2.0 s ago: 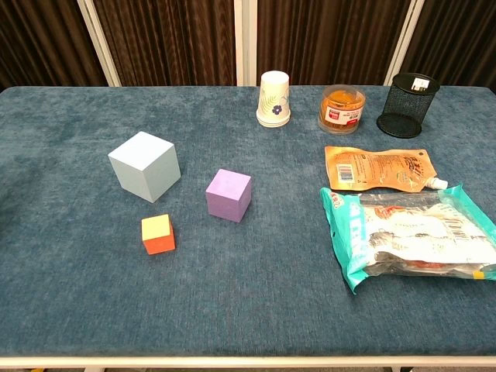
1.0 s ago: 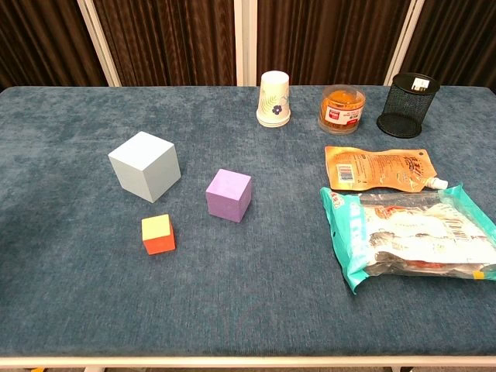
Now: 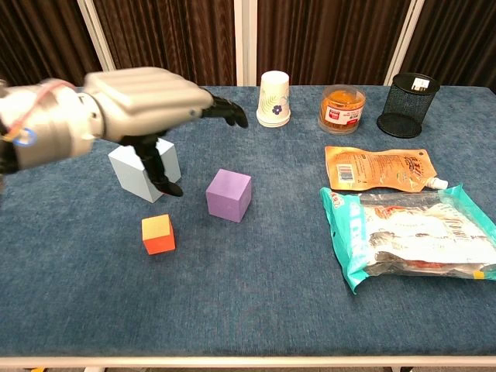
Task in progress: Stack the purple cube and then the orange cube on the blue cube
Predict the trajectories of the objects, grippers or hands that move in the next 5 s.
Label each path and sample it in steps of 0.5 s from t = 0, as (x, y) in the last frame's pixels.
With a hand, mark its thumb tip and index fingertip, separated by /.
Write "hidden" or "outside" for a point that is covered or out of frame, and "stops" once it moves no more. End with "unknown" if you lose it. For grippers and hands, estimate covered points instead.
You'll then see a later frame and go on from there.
purple cube: (229, 195) (229, 195) (229, 195) (229, 196) (234, 192) (227, 158) (197, 112) (157, 129) (140, 131) (139, 136) (138, 136)
five-fingered robot hand: (180, 193)/(245, 125) (206, 198)/(261, 146) (204, 212)/(253, 167) (210, 205)/(249, 172) (215, 201)/(249, 170) (206, 168)/(240, 133) (174, 123)/(211, 84) (135, 136)/(172, 108) (116, 136)/(155, 110) (117, 140)/(156, 116) (107, 138)/(149, 110)

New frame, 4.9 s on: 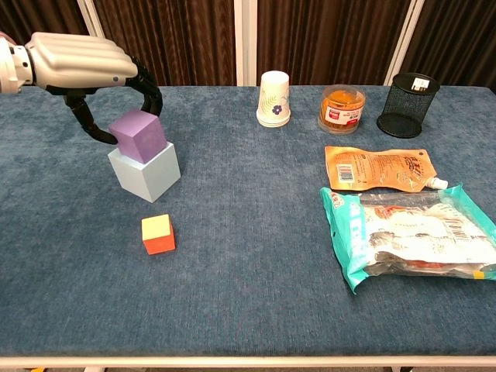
orange cube: (158, 234) (158, 234) (158, 234) (158, 234) (158, 234) (158, 234) (158, 234) (158, 234) (158, 234) (156, 229) (101, 197)
five-fingered robot hand: (115, 141)/(153, 116) (75, 127)/(133, 86) (31, 129)/(74, 78) (0, 180)/(36, 121) (67, 241)/(102, 187) (106, 244)/(128, 191) (130, 250)/(145, 197) (147, 250)/(161, 196) (157, 254)/(171, 202) (157, 239)/(163, 206) (101, 205)/(109, 173)

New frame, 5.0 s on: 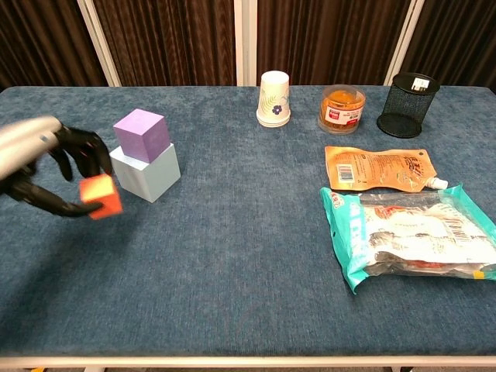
orange cube: (101, 197) (53, 132) (71, 94) (136, 113) (148, 104) (140, 92) (135, 96) (135, 105) (134, 108) (133, 109) (138, 112)
five-fingered robot hand: (101, 205)/(109, 173) (48, 140)/(68, 110) (63, 102)/(86, 76) (127, 118)/(156, 95) (139, 110)/(168, 88) (131, 98)/(157, 76) (126, 100)/(151, 80) (126, 109)/(151, 89) (126, 111)/(150, 91) (125, 113)/(148, 93) (127, 115)/(152, 95)

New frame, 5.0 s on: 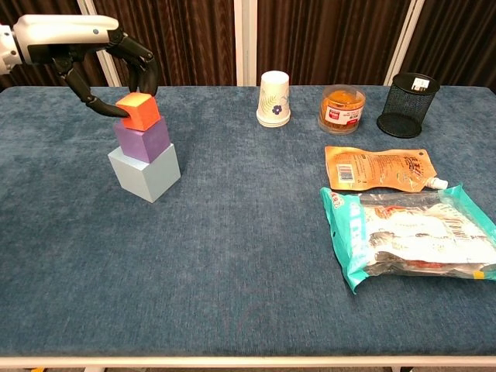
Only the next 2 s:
five-fingered robot hand: (127, 115)/(152, 95) (121, 119)/(170, 81) outside outside outside

